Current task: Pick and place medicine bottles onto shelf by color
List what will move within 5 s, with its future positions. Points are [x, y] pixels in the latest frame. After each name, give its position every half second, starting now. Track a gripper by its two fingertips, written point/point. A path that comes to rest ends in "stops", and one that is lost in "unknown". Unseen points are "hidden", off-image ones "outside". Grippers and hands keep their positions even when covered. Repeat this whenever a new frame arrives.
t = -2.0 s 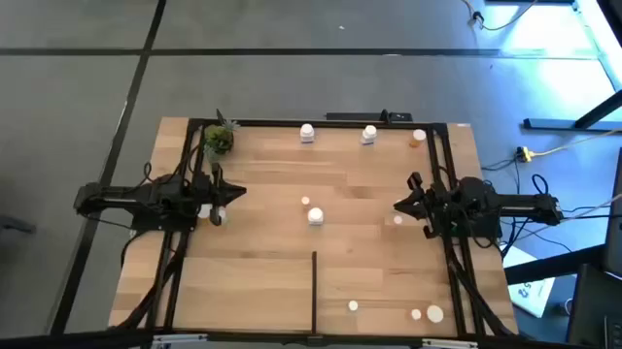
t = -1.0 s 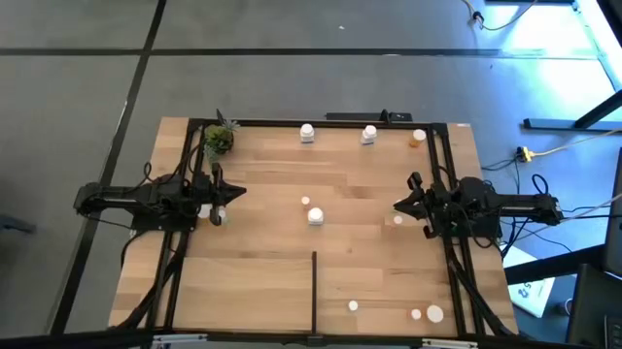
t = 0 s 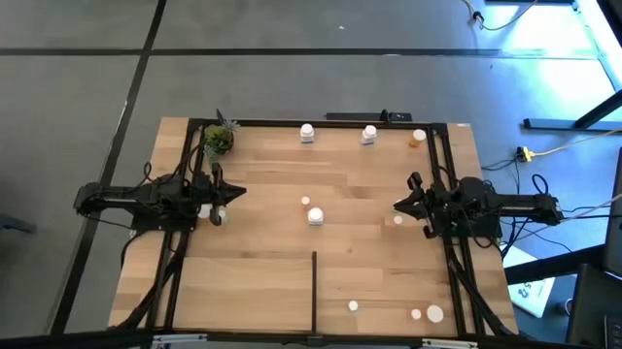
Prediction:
robot's left gripper: [247, 191]/[247, 191] [240, 182]/[240, 184] [249, 176]/[249, 177] [251, 182]/[251, 182] [245, 185]/[246, 186] [245, 187]/[245, 188] [243, 198]/[243, 199] [236, 201]/[237, 201] [234, 202]/[236, 204] [230, 202]/[236, 211] [223, 208]/[230, 221]
robot's right gripper: [394, 208]/[393, 206] [394, 208]/[393, 206] [394, 208]/[393, 206] [396, 197]/[395, 194] [384, 192]/[384, 190] [370, 192]/[370, 189] [364, 192]/[364, 189] stops

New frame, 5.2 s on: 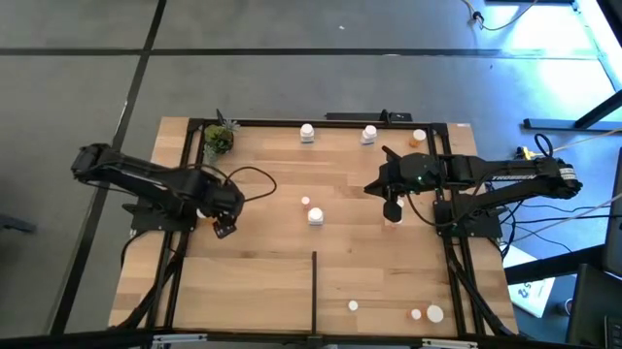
robot's left gripper: [220, 209]/[227, 223] [219, 208]/[226, 221] [219, 210]/[225, 223] [221, 211]/[227, 223] [222, 211]/[226, 220] [222, 213]/[224, 218] [226, 218]/[227, 223] [216, 248]/[217, 253] [205, 286]/[205, 293] [192, 311]/[190, 319] [189, 312]/[188, 320]
robot's right gripper: [364, 192]/[364, 189] [364, 191]/[364, 189] [364, 191]/[364, 189] [364, 191]/[364, 189] [364, 191]/[364, 189] [364, 192]/[364, 189] [364, 191]/[364, 189] [369, 226]/[368, 224] [379, 250]/[378, 247] stops

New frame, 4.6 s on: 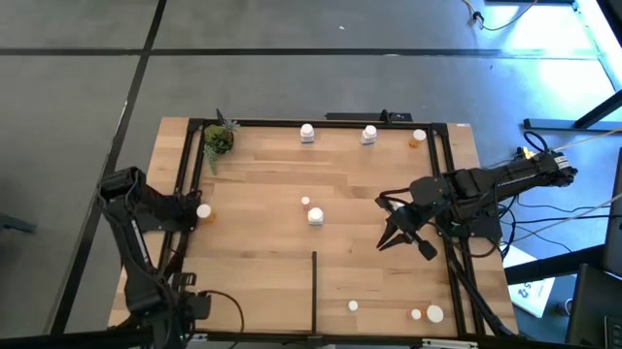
robot's left gripper: [190, 312]/[189, 320] [189, 312]/[188, 320] [194, 310]/[193, 317] [193, 311]/[192, 319] [193, 312]/[193, 320] [193, 310]/[193, 321] [192, 308]/[193, 324] [190, 306]/[192, 323] [191, 292]/[194, 310] [228, 246]/[231, 263] [244, 204]/[247, 219]
robot's right gripper: [379, 251]/[377, 249] [379, 251]/[377, 248] [379, 251]/[377, 249] [379, 251]/[377, 248] [379, 251]/[377, 248] [379, 251]/[377, 248] [379, 251]/[377, 248] [379, 251]/[377, 248] [379, 251]/[377, 248] [379, 251]/[377, 248] [368, 236]/[367, 233]

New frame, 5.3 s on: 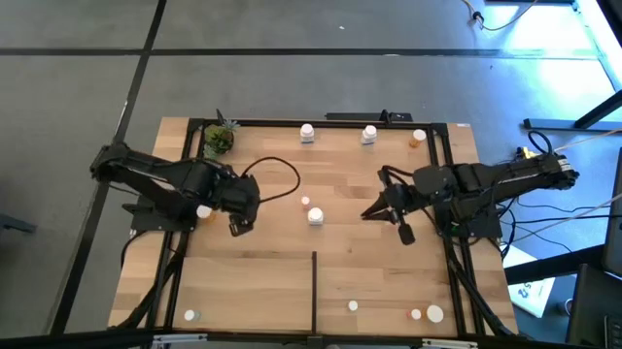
robot's left gripper: [243, 196]/[248, 211] [271, 196]/[272, 210] [290, 197]/[290, 211] [303, 200]/[302, 214] [310, 202]/[309, 216] [313, 206]/[312, 219] stops
robot's right gripper: [362, 218]/[361, 216] [360, 199]/[360, 197] [351, 203]/[351, 200] stops

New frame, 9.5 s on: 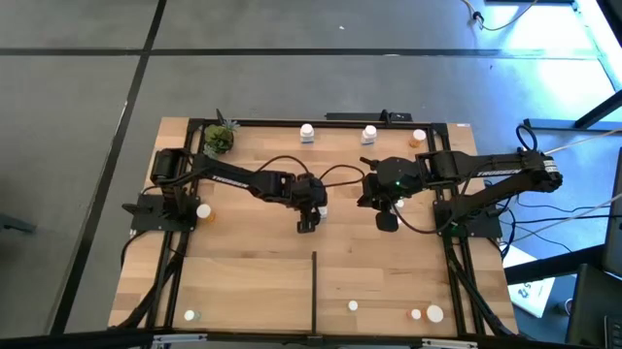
white square medicine bottle: [319, 211] [311, 208] [302, 205] [290, 210] [271, 228] [249, 264] [239, 283] [230, 297] [225, 306] [222, 312] [222, 312]
robot's left gripper: [320, 202]/[320, 215] [319, 204]/[319, 214] [309, 195]/[310, 205] [290, 199]/[291, 211] [271, 220]/[272, 232] [250, 256]/[251, 269] [240, 276]/[239, 289] [226, 290]/[224, 304] [226, 302]/[224, 315] [220, 306]/[218, 320] [219, 305]/[218, 318]
robot's right gripper: [358, 206]/[358, 204] [358, 206]/[358, 204] [357, 206]/[357, 203] [356, 206]/[356, 203] [355, 206]/[355, 203] [352, 230]/[351, 227] stops

